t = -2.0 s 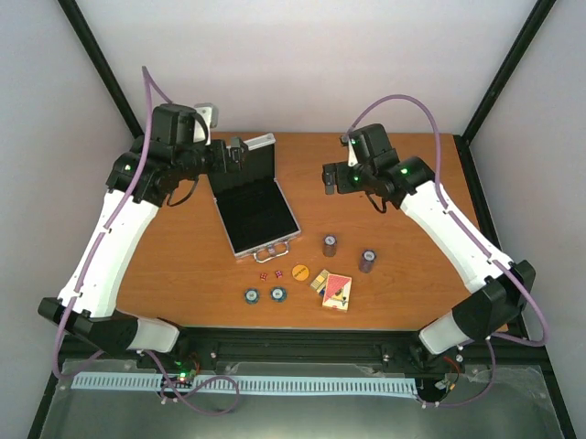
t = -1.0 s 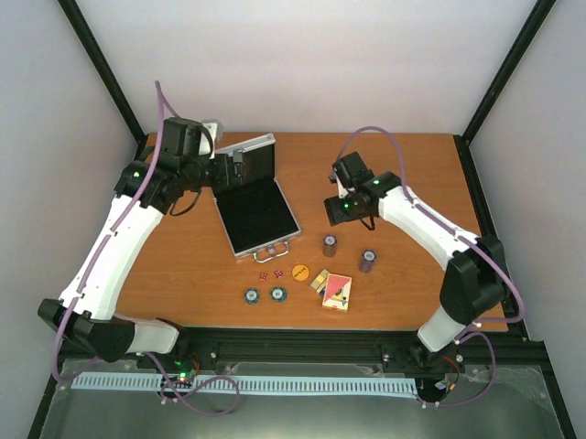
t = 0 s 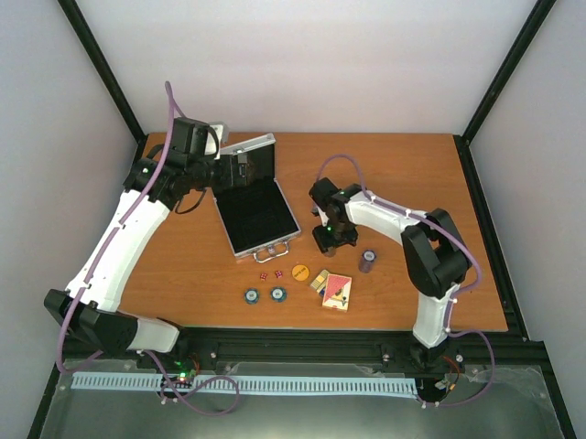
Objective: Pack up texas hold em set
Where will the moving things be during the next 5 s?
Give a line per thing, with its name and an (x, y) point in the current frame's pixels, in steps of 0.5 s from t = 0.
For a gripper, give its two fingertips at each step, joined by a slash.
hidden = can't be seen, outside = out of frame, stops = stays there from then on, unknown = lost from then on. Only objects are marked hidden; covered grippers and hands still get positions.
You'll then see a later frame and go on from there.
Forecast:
tall brown chip stack: (330, 245) (330, 245) (330, 244) hidden hidden hidden hidden hidden hidden (274, 200) hidden
robot's left gripper: (219, 168)/(254, 168) (219, 168)/(254, 168) (218, 169)/(254, 169) (219, 175)/(254, 174) (217, 197)/(251, 194) (217, 213)/(250, 207) (218, 219)/(250, 214) (221, 219)/(253, 213) (224, 217)/(255, 211) (227, 218)/(258, 212) (224, 222)/(255, 216)
robot's right gripper: (321, 250)/(339, 243) (322, 247)/(335, 243) (319, 239)/(332, 234) (299, 200)/(312, 198) (279, 194)/(291, 190) (271, 196)/(283, 193) (266, 192)/(277, 189) (265, 193)/(280, 189) (263, 199)/(289, 189) (259, 194)/(286, 188) (256, 212)/(280, 210)

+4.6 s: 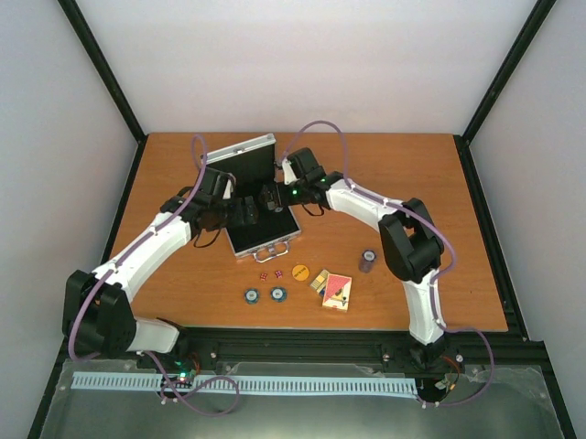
robot's left gripper: (226, 218)/(258, 212) (223, 222)/(253, 215) (226, 224)/(254, 215) (225, 223)/(254, 216) (222, 224)/(251, 216) (211, 213)/(242, 205) (199, 205)/(233, 196) (199, 197)/(232, 189) (202, 198)/(236, 191) (204, 199)/(237, 193) (205, 202)/(238, 196)
robot's right gripper: (259, 200)/(285, 196) (256, 212)/(280, 211) (254, 210)/(279, 211) (252, 204)/(277, 206) (261, 206)/(288, 204) (281, 246)/(309, 229) (272, 290)/(293, 266) (270, 303)/(290, 282) (266, 300)/(284, 285) (268, 303)/(286, 289) (271, 303)/(289, 291)

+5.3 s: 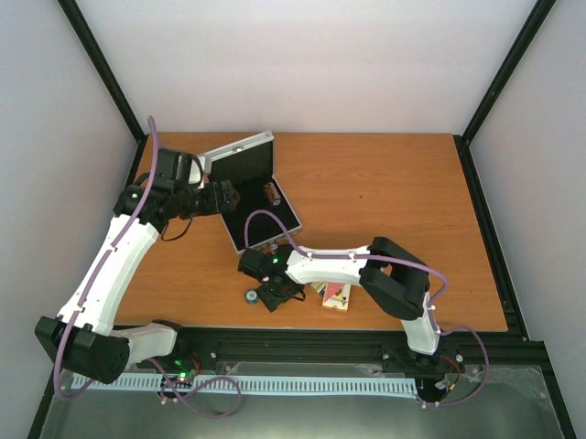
short teal chip stack: hidden hidden hidden hidden hidden hidden (271, 194) (263, 189) (260, 187) (261, 181) (262, 177)
robot's left gripper: (205, 203)/(238, 197) (205, 204)/(238, 197) (206, 204)/(239, 198) (206, 212)/(238, 205) (205, 220)/(237, 213) (220, 223)/(243, 217) (231, 207)/(255, 203) (243, 205)/(267, 203) (244, 195)/(267, 191) (249, 188)/(269, 183) (250, 181)/(270, 175)
robot's right gripper: (271, 302)/(289, 290) (276, 296)/(291, 286) (279, 295)/(290, 287) (280, 290)/(291, 283) (281, 259)/(294, 256) (282, 209)/(295, 214) (266, 188)/(277, 196) (256, 180)/(266, 190) (254, 182)/(264, 192) (254, 177)/(263, 187) (256, 172)/(264, 182)

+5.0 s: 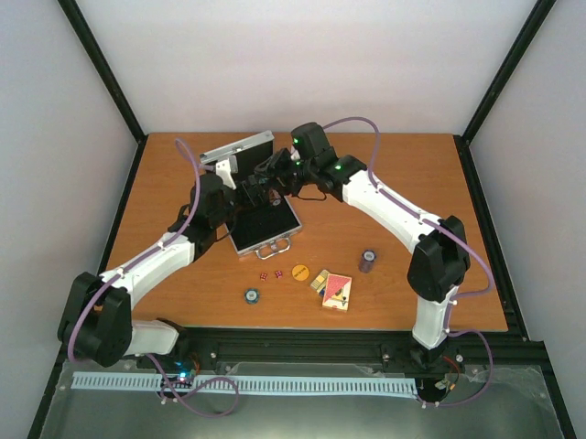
robot's left gripper: (250, 181)/(270, 175) (266, 169)/(268, 168) (265, 170)/(269, 170) (262, 167)/(266, 167) (264, 170)/(268, 170) (268, 191)/(272, 192) (272, 207)/(275, 209) (277, 202)/(280, 204) (276, 211)/(280, 213) stops
robot's right gripper: (256, 171)/(264, 182) (258, 166)/(266, 177) (259, 167)/(266, 178) (253, 164)/(269, 184) (257, 163)/(280, 187) (300, 153)/(325, 175) (325, 169)/(356, 184) (343, 180)/(374, 195) (352, 182)/(382, 198) stops

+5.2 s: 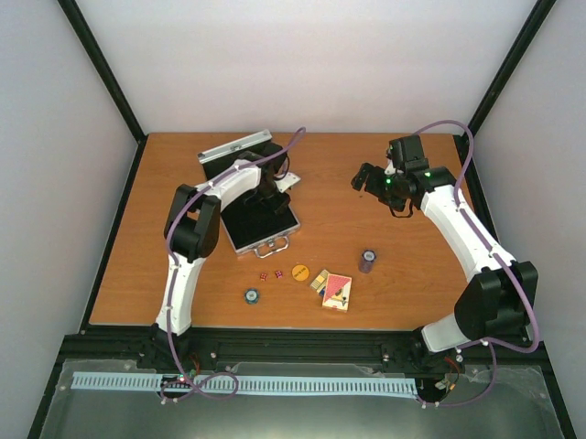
robot's left gripper: (273, 206)/(282, 213) (270, 204)/(281, 212) (266, 201)/(278, 210) (261, 198)/(274, 208) (258, 191)/(271, 201) (256, 187)/(270, 198) (262, 195)/(276, 206) (259, 193)/(274, 204) (260, 196)/(275, 207) (255, 194)/(270, 205) (252, 189)/(268, 202)
robot's right gripper: (353, 182)/(383, 198) (352, 185)/(381, 201) (352, 186)/(381, 202) (352, 188)/(381, 204) (353, 189)/(381, 205) (352, 193)/(381, 209) stops

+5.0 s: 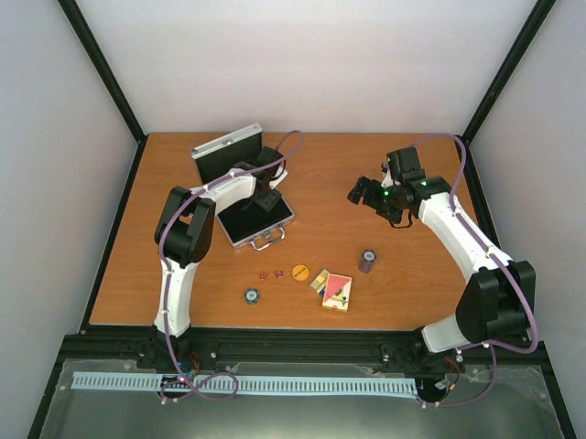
robot's left gripper: (252, 189)/(268, 202) (253, 186)/(272, 201) (252, 178)/(276, 191) (237, 162)/(270, 174) (187, 141)/(228, 142) (186, 149)/(223, 151) (183, 159)/(219, 164) (184, 167)/(220, 172) (188, 169)/(224, 173) stops
robot's right gripper: (350, 196)/(378, 211) (349, 198)/(378, 213) (348, 207)/(377, 219) (314, 231)/(347, 231) (260, 269)/(293, 259) (230, 302)/(258, 289) (231, 302)/(256, 292) (237, 297)/(261, 288) (241, 299)/(265, 290) stops

